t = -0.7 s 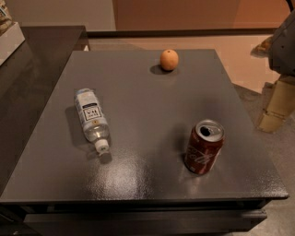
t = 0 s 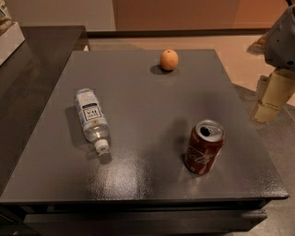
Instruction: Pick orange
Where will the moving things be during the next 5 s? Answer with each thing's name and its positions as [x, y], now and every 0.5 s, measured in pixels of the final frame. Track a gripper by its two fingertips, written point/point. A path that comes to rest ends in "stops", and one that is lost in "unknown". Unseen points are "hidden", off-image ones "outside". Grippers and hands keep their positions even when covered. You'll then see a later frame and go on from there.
orange: [169, 60] [169, 60] [169, 60] [169, 60] [169, 60] [169, 60] [169, 60] [169, 59] [169, 57] [169, 52] [166, 45]
robot gripper: [255, 125]/[248, 50] [237, 109]/[237, 46] [219, 92]/[226, 42] [199, 84]/[212, 40] [182, 80]/[198, 41] [171, 78]/[188, 42] [161, 77]/[177, 43] [160, 74]/[172, 48] [160, 68]/[167, 55] [161, 64]/[166, 51] [160, 58]/[164, 44]

